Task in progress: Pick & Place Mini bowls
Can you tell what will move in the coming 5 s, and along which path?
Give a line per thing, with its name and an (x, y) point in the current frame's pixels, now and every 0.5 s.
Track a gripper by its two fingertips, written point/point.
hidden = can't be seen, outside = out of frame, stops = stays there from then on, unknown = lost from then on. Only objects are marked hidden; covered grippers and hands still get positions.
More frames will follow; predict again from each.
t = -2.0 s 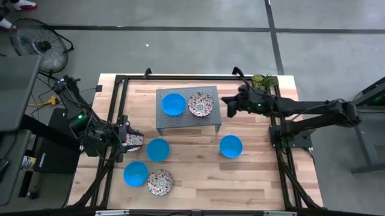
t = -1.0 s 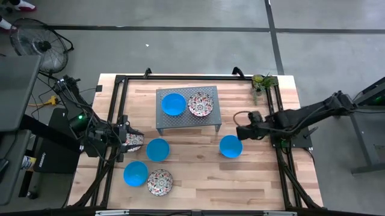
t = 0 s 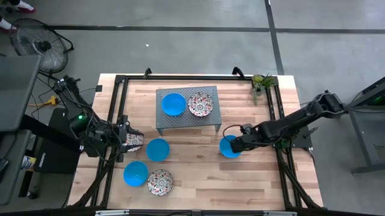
blue plastic bowl: (231, 146) (229, 146) (231, 154) (228, 159) (222, 161) (211, 156) (199, 146) (188, 140) (180, 131) (180, 113) (178, 101)
robot's left gripper: (144, 135)/(143, 145) (144, 135)/(143, 145) (144, 135)/(143, 145) (147, 142)/(145, 152) (151, 149)/(150, 159) (155, 145)/(155, 155) (155, 145)/(156, 155) (155, 141)/(156, 151) (158, 137)/(160, 147) (158, 118)/(163, 127) (163, 109)/(167, 118)
robot's right gripper: (240, 147)/(244, 146) (238, 149)/(241, 149) (240, 153)/(240, 152) (238, 158)/(238, 158) (230, 161)/(230, 161) (218, 152)/(218, 152) (208, 139)/(208, 139) (195, 131)/(195, 131) (189, 117)/(189, 117) (194, 99)/(194, 99) (194, 96)/(194, 96)

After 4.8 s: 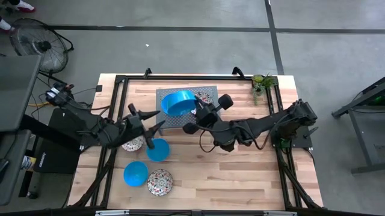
blue plastic bowl: (179, 102) (177, 101) (174, 99) (171, 99) (169, 103) (168, 103) (169, 104) (164, 124) (161, 149) (161, 153) (163, 153)
robot's left gripper: (160, 111)/(165, 120) (164, 106)/(169, 115) (161, 102)/(167, 110) (159, 95)/(166, 102) (164, 96)/(167, 99) (164, 96)/(167, 99) (165, 97)/(168, 100) (165, 113)/(166, 116) (162, 146)/(163, 149) stops
robot's right gripper: (194, 97)/(194, 97) (192, 94)/(192, 94) (187, 95)/(187, 95) (182, 95)/(182, 95) (180, 97)/(180, 97) (179, 99)/(180, 98) (178, 102)/(184, 95) (193, 111)/(200, 103) (199, 154)/(199, 144) (205, 175)/(202, 165) (203, 182)/(199, 171)

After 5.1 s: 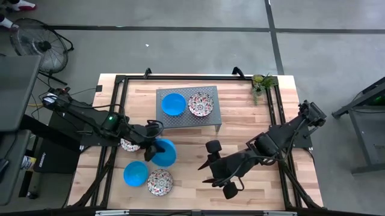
blue plastic bowl: (163, 152) (167, 148) (167, 150) (167, 152) (167, 155) (166, 158) (165, 161) (163, 163) (163, 164) (162, 165) (161, 169)
robot's left gripper: (164, 148)/(165, 150) (169, 142)/(170, 145) (168, 144)/(169, 147) (168, 146)/(169, 149) (170, 150)/(171, 153) (169, 154)/(170, 156) (166, 160)/(167, 162) (165, 161)/(166, 164) (165, 161)/(165, 164) (163, 162)/(164, 165) (162, 167)/(162, 169)
robot's right gripper: (203, 182)/(199, 171) (201, 180)/(199, 168) (205, 186)/(201, 175) (198, 185)/(194, 174) (199, 185)/(193, 175) (194, 187)/(189, 178) (195, 187)/(190, 179) (193, 187)/(188, 179) (186, 190)/(181, 182) (185, 184)/(180, 177) (181, 180)/(174, 174)

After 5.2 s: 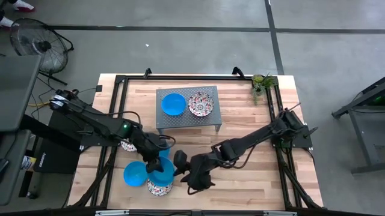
blue plastic bowl: (161, 172) (161, 172) (160, 174) (161, 174) (166, 172) (170, 170) (174, 168) (176, 167) (177, 167) (174, 169) (172, 171)
robot's left gripper: (162, 169)/(162, 171) (161, 170)/(162, 172) (159, 174)/(159, 176) (160, 175)/(160, 177) (162, 173)/(163, 177) (164, 168)/(165, 172) (169, 161)/(170, 166) (171, 159)/(172, 163) stops
robot's right gripper: (180, 182)/(174, 177) (178, 181)/(171, 176) (178, 183)/(172, 180) (178, 180)/(176, 179) (179, 180)/(179, 180) (182, 178)/(182, 178) (186, 179)/(186, 179) (187, 179)/(187, 179) (187, 179)/(187, 179) (185, 180)/(184, 179) (186, 178)/(182, 169)

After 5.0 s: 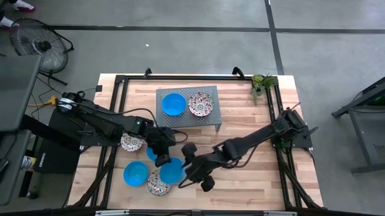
blue plastic bowl: (172, 171) (169, 159) (170, 123) (165, 97) (168, 95) (170, 95) (172, 97) (173, 100) stops
robot's left gripper: (170, 162)/(170, 162) (166, 150)/(166, 150) (166, 108)/(166, 108) (160, 88)/(160, 88) (163, 85)/(163, 85) (167, 85)/(167, 85) (169, 90)/(169, 90) stops
robot's right gripper: (186, 178)/(182, 169) (205, 164)/(203, 154) (215, 158)/(216, 149) (226, 143)/(231, 135) (237, 144)/(244, 138) (249, 151)/(255, 146) stops

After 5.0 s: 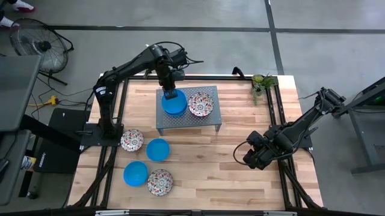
robot's left gripper: (171, 92)/(171, 92) (172, 94)/(172, 94) (170, 98)/(170, 98) (170, 99)/(170, 100) (170, 99)/(171, 102) (176, 89)/(177, 94) (175, 96)/(175, 101) (170, 125)/(171, 131) (162, 150)/(163, 157) (154, 158)/(157, 163) (147, 155)/(152, 157)

